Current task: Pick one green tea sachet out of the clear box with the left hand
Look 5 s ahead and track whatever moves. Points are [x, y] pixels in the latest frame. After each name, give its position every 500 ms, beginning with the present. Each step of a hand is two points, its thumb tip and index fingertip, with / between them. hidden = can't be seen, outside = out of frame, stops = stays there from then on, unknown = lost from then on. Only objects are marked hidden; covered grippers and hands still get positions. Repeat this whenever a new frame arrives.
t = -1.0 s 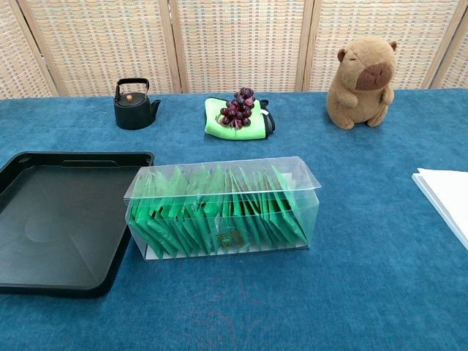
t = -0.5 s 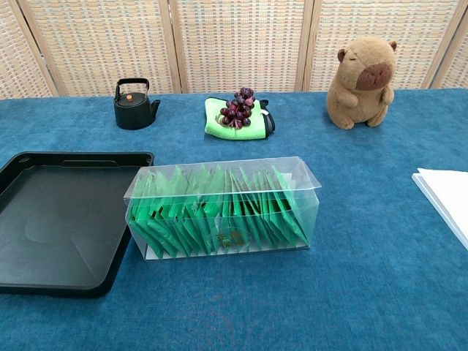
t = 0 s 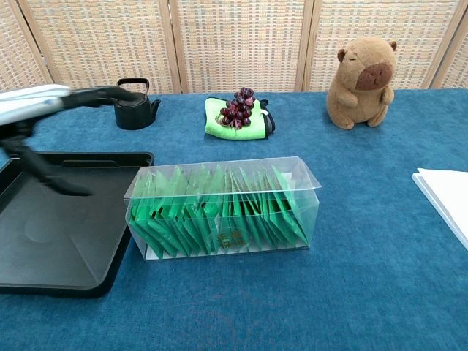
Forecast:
clear plastic box lid: [222, 178] [222, 178] [222, 177] [220, 146] [219, 132] [220, 143] [221, 143] [222, 142] [222, 142] [222, 144] [223, 146]
left robot hand: [91, 194]/[137, 97] [192, 203]/[243, 113] [213, 208]/[255, 126] [209, 146]/[239, 95] [192, 110]/[214, 64] [181, 123]/[203, 84] [181, 167]/[207, 146] [182, 183]/[209, 167] [186, 194]/[212, 179] [188, 202]/[216, 190] [190, 207]/[211, 198]

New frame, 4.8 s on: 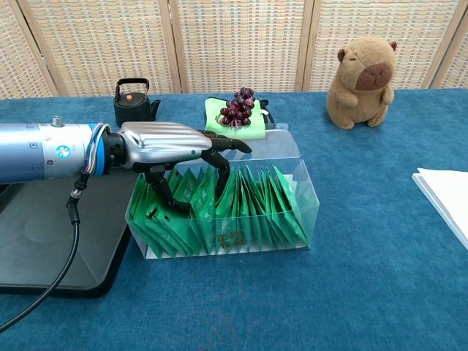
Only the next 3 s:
green tea sachet: [210, 209] [207, 204] [210, 187] [215, 141] [189, 91] [107, 136] [44, 197]
green tea sachet: [203, 211] [203, 206] [205, 195] [209, 154] [180, 107] [87, 150] [15, 207]
left robot hand: [190, 208]/[217, 197] [191, 205]/[201, 200] [199, 183]/[204, 177] [201, 139]/[203, 129] [169, 92]/[174, 76] outside outside

